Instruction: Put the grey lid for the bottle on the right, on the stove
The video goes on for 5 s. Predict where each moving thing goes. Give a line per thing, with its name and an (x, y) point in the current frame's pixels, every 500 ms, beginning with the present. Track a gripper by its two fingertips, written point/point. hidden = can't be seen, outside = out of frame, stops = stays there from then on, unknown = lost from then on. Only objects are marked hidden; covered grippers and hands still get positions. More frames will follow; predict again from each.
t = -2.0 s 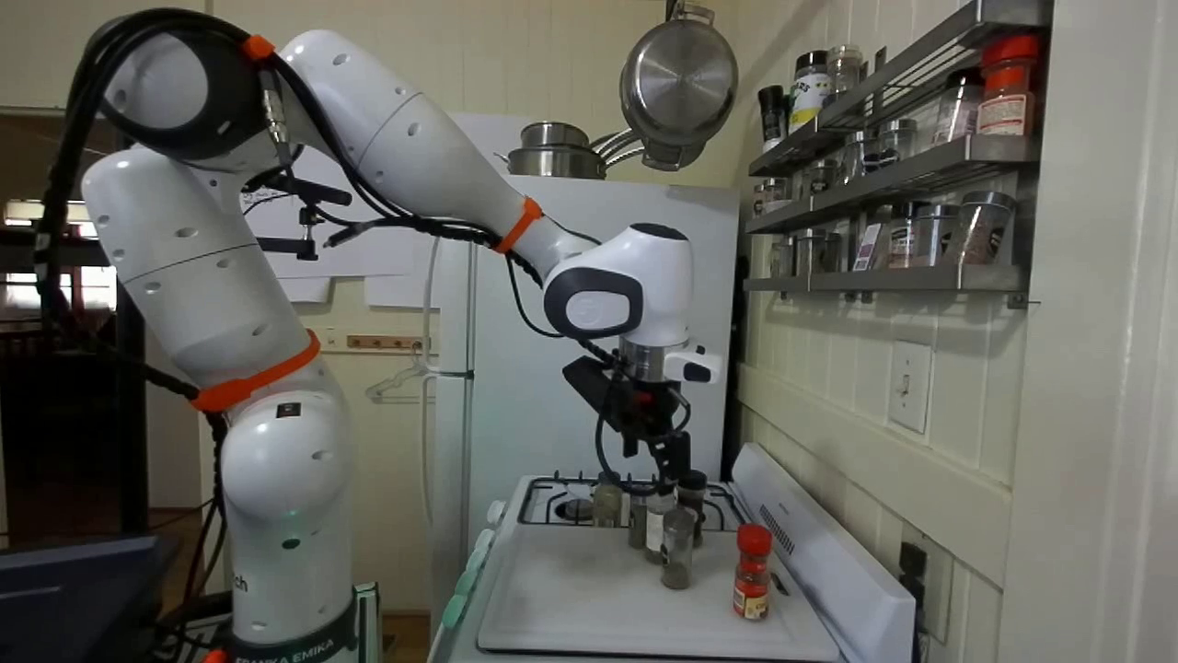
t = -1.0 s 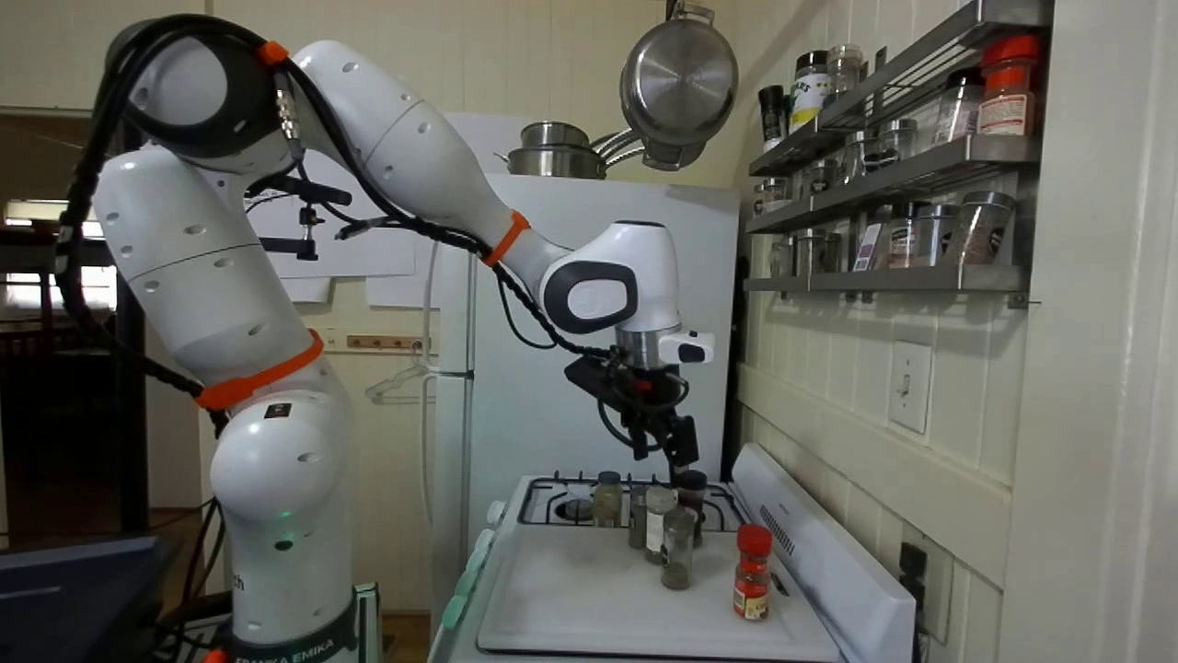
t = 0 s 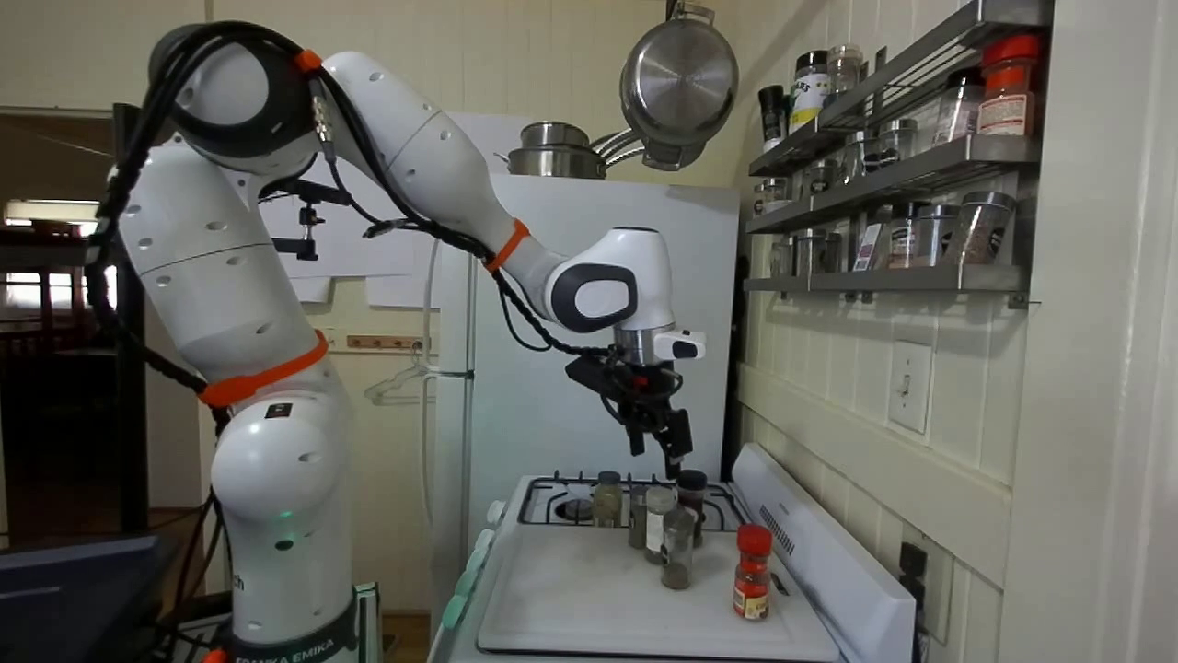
gripper: (673, 477)/(639, 456) (670, 479)/(635, 460) (668, 482)/(632, 465) (674, 487)/(638, 468) (685, 500)/(646, 476) (686, 514)/(646, 486) (687, 522)/(645, 493) (685, 531)/(651, 507) (692, 535)/(659, 514) (693, 535)/(666, 517) (702, 533)/(656, 503)

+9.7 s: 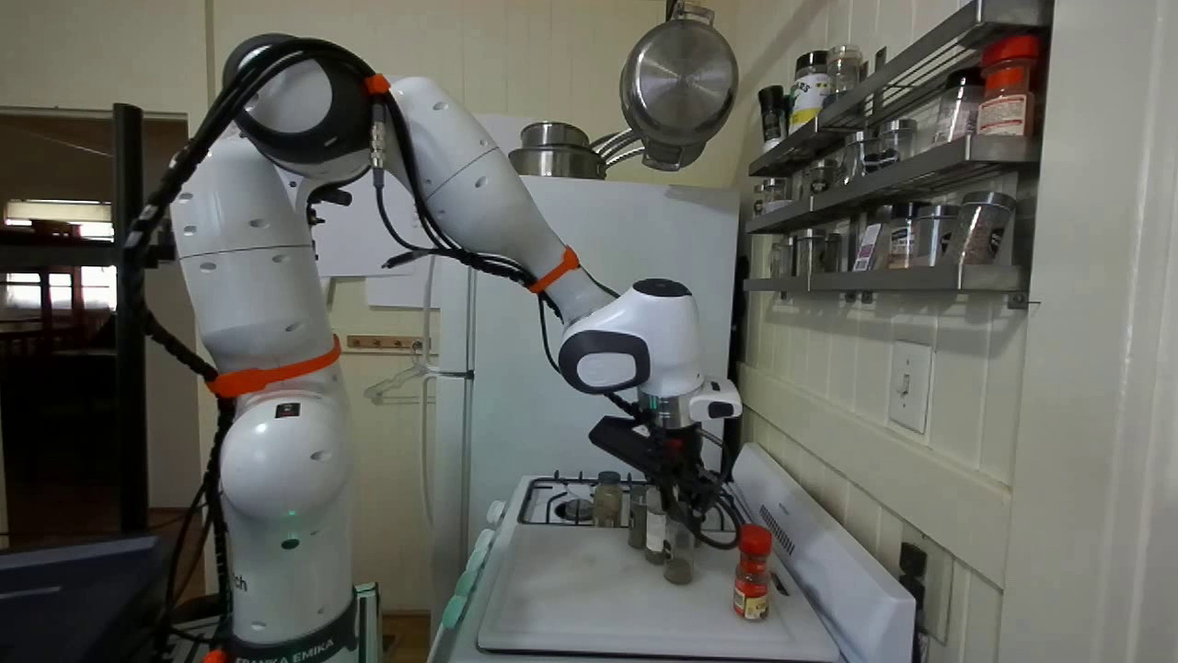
grey round bottle lid: (681, 512) (681, 512) (681, 509) (680, 501) (671, 489) (629, 498) (613, 518) (625, 545) (641, 590) (646, 608) (646, 619)
gripper: (693, 524)/(668, 510) (693, 523)/(669, 509) (694, 521)/(669, 507) (695, 515)/(670, 501) (687, 499)/(662, 488) (637, 511)/(614, 499) (615, 529)/(593, 515) (637, 553)/(613, 539) (653, 602)/(629, 585) (657, 618)/(633, 600) (669, 620)/(626, 586)

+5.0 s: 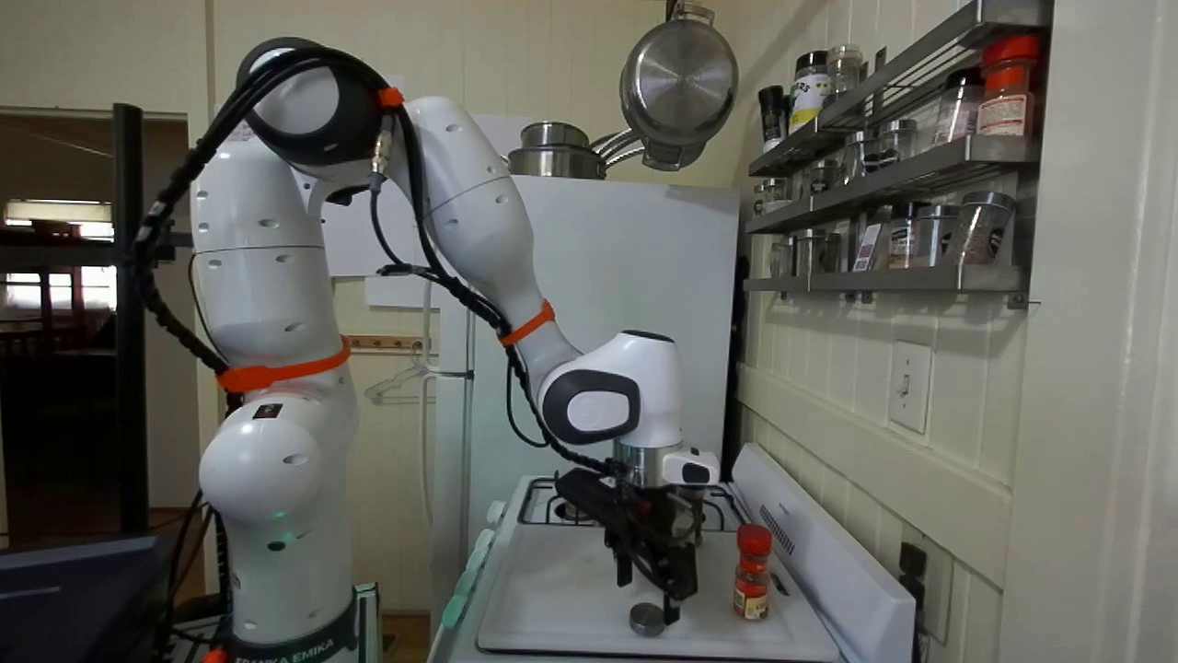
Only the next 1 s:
gripper: (669, 620)/(626, 586) (678, 590)/(634, 560) (671, 554)/(628, 527)

